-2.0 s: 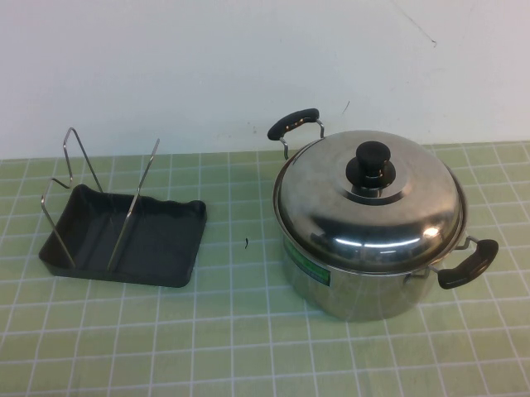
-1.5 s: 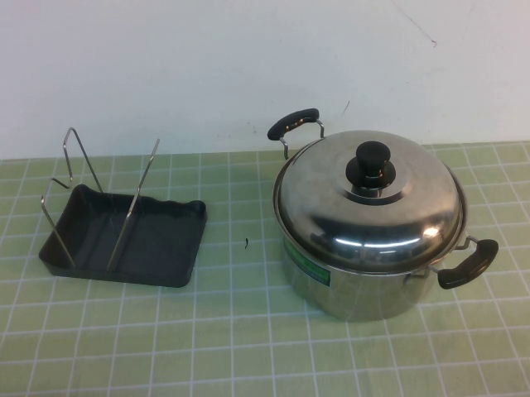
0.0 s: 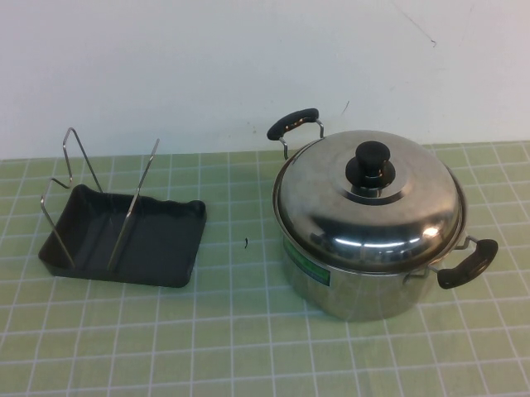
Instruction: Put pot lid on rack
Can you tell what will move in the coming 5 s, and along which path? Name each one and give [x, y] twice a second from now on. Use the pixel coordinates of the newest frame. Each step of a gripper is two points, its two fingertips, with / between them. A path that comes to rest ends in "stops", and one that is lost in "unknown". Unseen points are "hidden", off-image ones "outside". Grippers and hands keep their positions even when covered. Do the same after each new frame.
steel pot lid with black knob: [369, 200] [369, 200] [369, 200] [369, 200] [371, 195] [249, 203] [142, 216] [109, 243] [93, 270] [85, 269] [89, 188]
robot's left gripper: outside outside outside outside outside outside [6, 294]/outside [18, 310]/outside [22, 321]/[9, 323] [64, 333]/[61, 334] [111, 164]/[116, 164]
robot's right gripper: outside outside [380, 150]/[388, 140] [356, 173]/[397, 137] [366, 159]/[388, 141] [361, 76]/[388, 53] [139, 171]/[165, 122] [120, 190]/[146, 139] [101, 216]/[124, 166] [73, 198]/[114, 112] [285, 22]/[288, 17]

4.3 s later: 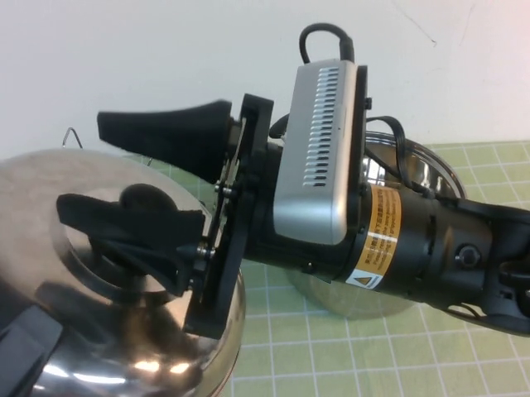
steel pot lid with black knob: [81, 294] [91, 232] [85, 123] [100, 100] [113, 128] [115, 147] [113, 162] [110, 170] stops
black lid rack with wire supports: [123, 227] [123, 227] [123, 227] [123, 227] [123, 227] [130, 223] [134, 220] stops
robot's left gripper: [45, 338]/[40, 340] [118, 272]/[121, 273] [126, 107]/[131, 108] [117, 137]/[121, 139] [118, 153]/[121, 154] [126, 173]/[129, 175] [127, 186]/[130, 188] [107, 177]/[135, 188] [66, 119]/[102, 132] outside outside
robot's right gripper: [78, 206]/[111, 134] [131, 77]/[156, 20] [459, 45]/[460, 45] [495, 127]/[495, 127] [495, 127]/[495, 127] [495, 127]/[495, 127] [495, 127]/[495, 127] [495, 127]/[495, 127] [495, 127]/[495, 127] outside outside

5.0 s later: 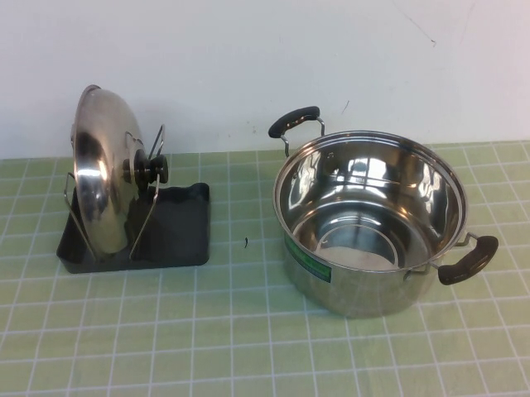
robot's left gripper: outside outside [4, 352]/[5, 352] [1, 337]/[1, 337] outside outside stops

